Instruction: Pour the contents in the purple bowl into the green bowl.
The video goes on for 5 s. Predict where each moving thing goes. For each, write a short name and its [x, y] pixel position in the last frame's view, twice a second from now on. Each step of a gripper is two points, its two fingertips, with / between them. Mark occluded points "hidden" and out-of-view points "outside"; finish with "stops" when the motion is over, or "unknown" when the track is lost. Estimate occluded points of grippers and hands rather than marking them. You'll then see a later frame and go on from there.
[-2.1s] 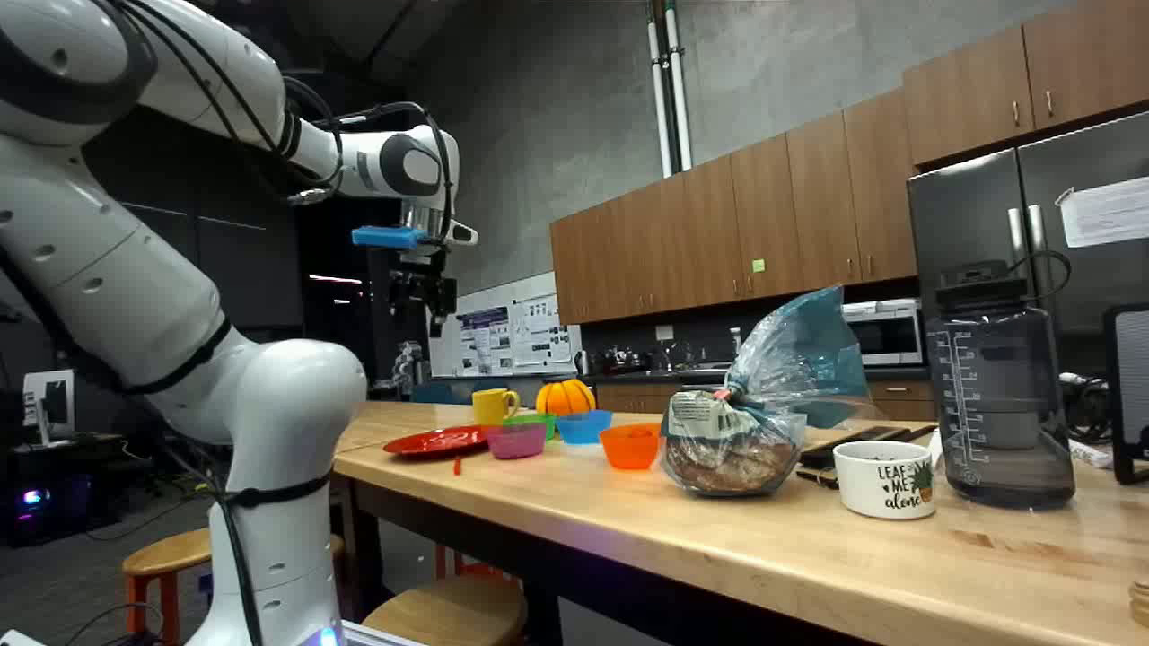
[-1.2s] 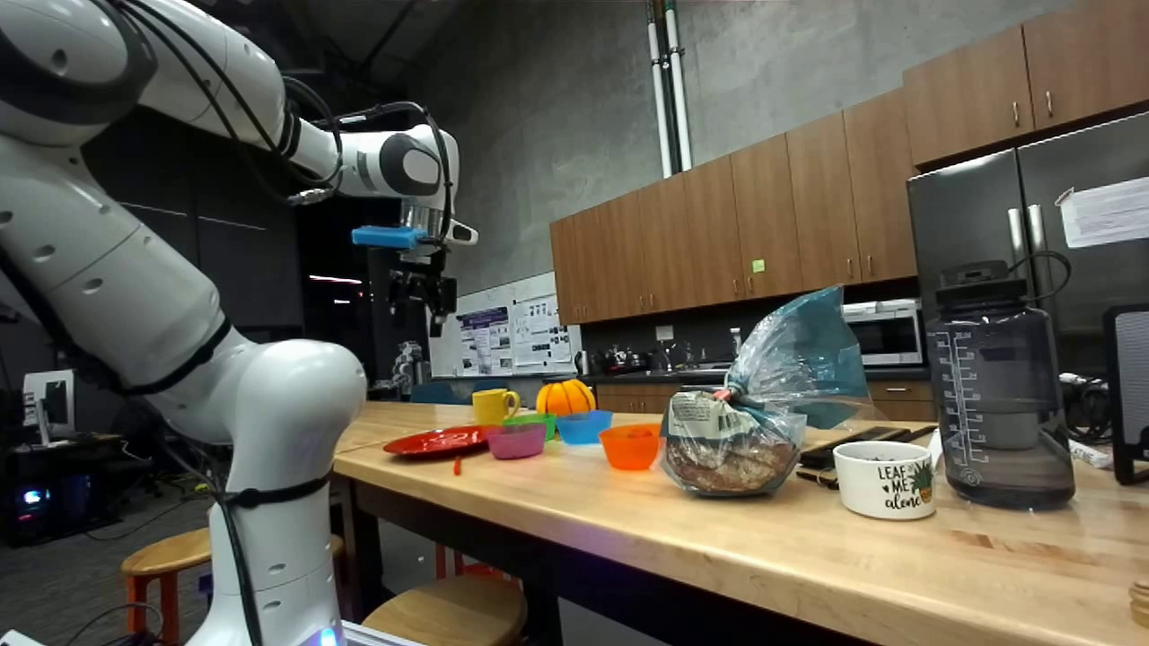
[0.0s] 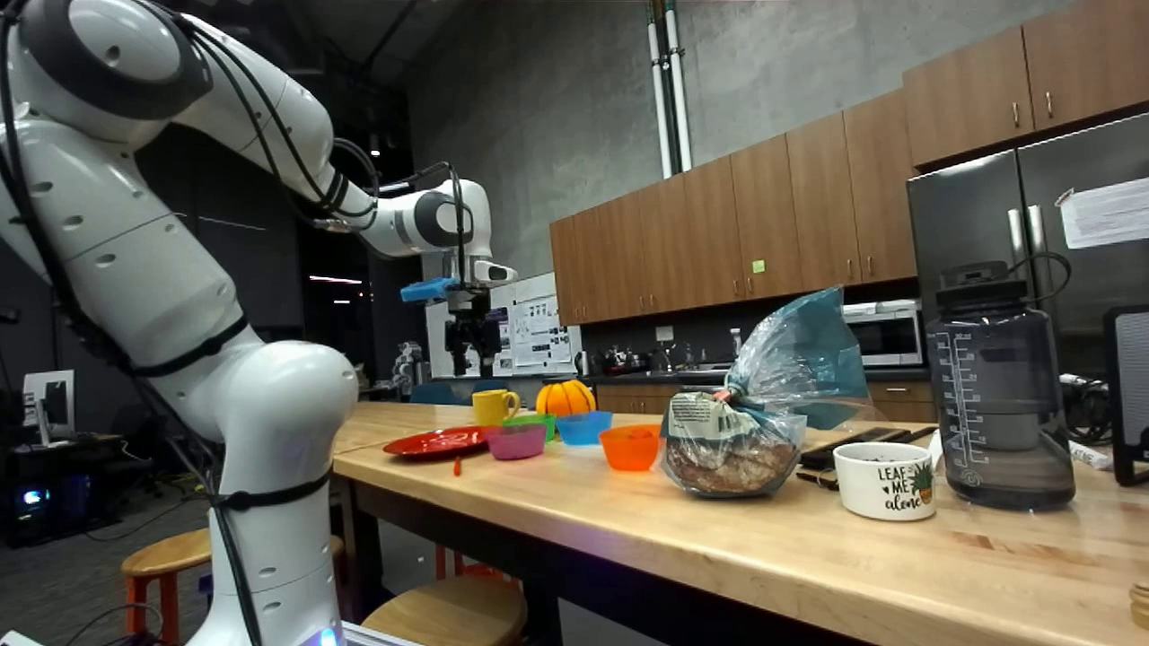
purple bowl: [515, 441] [515, 441] [515, 441] [514, 442] [508, 442] [506, 431] [510, 406] [514, 380] [521, 360] [530, 352] [534, 349]
gripper: [488, 380]/[463, 376] [499, 406]/[484, 401] [510, 431]/[504, 425] [509, 447]/[508, 443] [510, 445]/[510, 444] [507, 428]/[507, 428] [516, 401]/[516, 401] [523, 366]/[523, 366] [536, 351]/[535, 351] [545, 336]/[544, 336] [550, 325]/[549, 326]

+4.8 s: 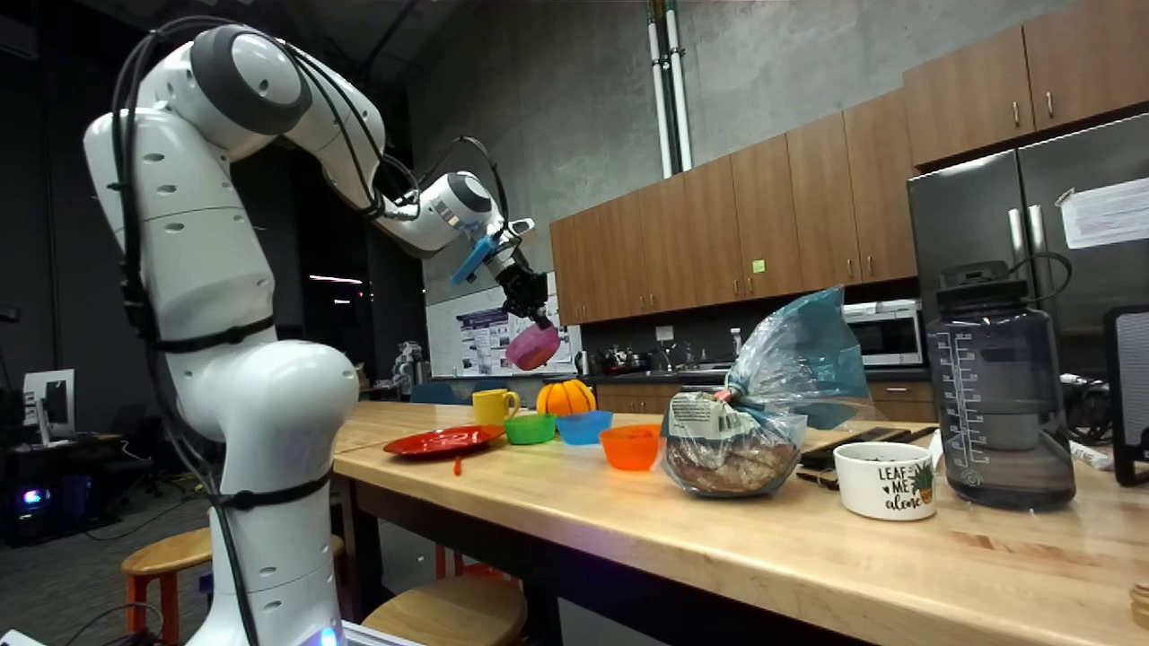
gripper: [548, 328]/[547, 329] [550, 331]/[549, 331] [554, 343]/[553, 344] [554, 349]/[553, 350] [554, 349]/[553, 350] [554, 349]/[553, 350] [554, 351]/[553, 351] [550, 350]/[549, 351] [544, 347]/[543, 348] [542, 342]/[542, 343] [528, 337]/[528, 339]

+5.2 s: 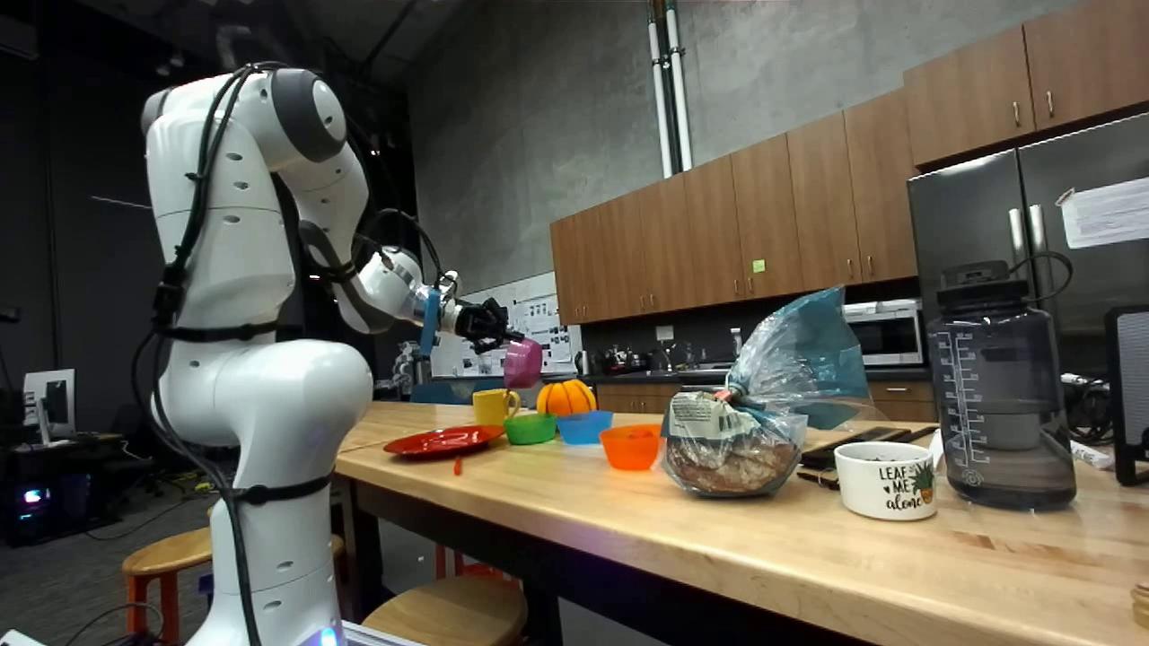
purple bowl: [522, 364] [524, 369] [530, 370] [538, 368] [539, 364] [534, 358] [525, 354] [520, 365] [526, 382] [528, 401] [527, 420]
gripper: [524, 338]/[524, 339] [524, 343]/[523, 345] [529, 348]/[528, 349] [534, 343]/[534, 344] [534, 337]/[534, 339] [527, 331]/[527, 333] [517, 328]/[517, 329] [512, 331]/[512, 333] [524, 359]/[524, 360] [543, 372]/[543, 373] [547, 404]/[546, 405]

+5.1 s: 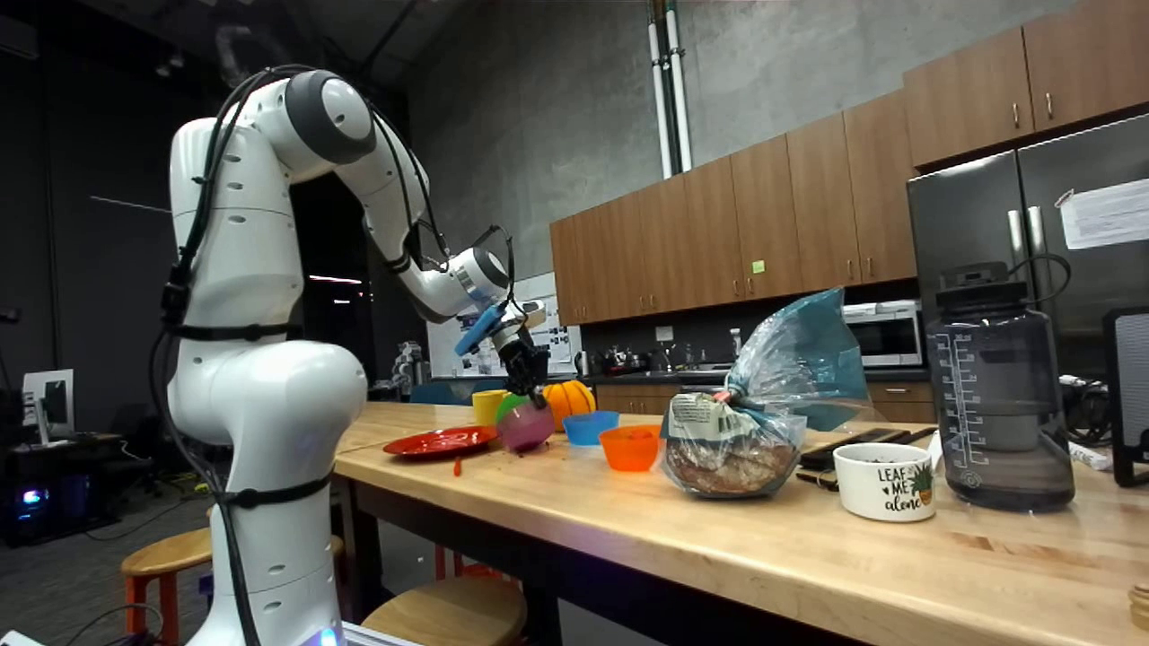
purple bowl: [526, 425] [524, 407] [521, 400] [515, 399] [515, 397] [541, 368] [530, 361] [516, 356] [505, 352] [509, 353] [519, 360]
gripper: [544, 407]/[543, 408] [541, 388]/[540, 389] [538, 383]/[537, 384] [524, 386]/[523, 387] [532, 381]/[531, 382] [551, 348]/[550, 349] [537, 321]/[537, 322] [522, 320]/[521, 322] [502, 325]/[502, 326] [505, 328]/[505, 330] [513, 332]/[513, 333]

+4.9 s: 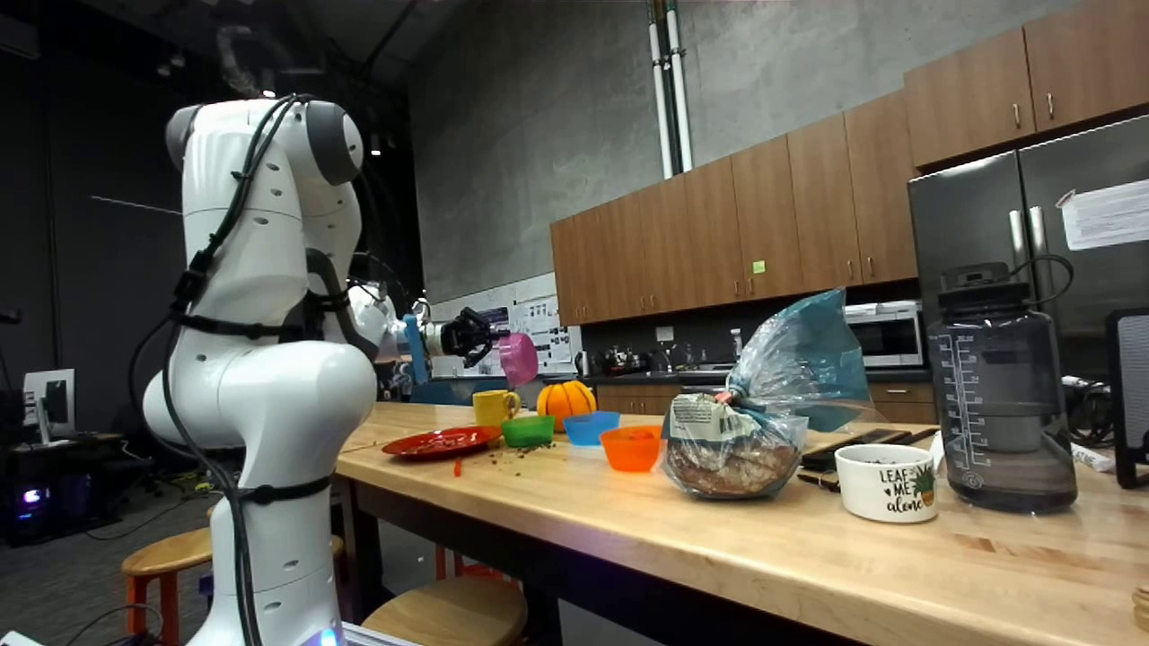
purple bowl: [517, 359] [524, 364] [537, 389] [554, 401] [546, 409] [549, 401] [544, 401] [542, 403] [548, 405] [558, 410] [566, 412]
gripper: [511, 332]/[511, 333] [517, 336]/[517, 338] [539, 362]/[539, 363] [562, 373]/[562, 374] [559, 393]/[558, 393] [563, 384]/[562, 385] [556, 390]/[555, 390] [559, 388]/[558, 389] [564, 387]/[563, 388] [578, 402]/[577, 402] [585, 401]/[584, 400]

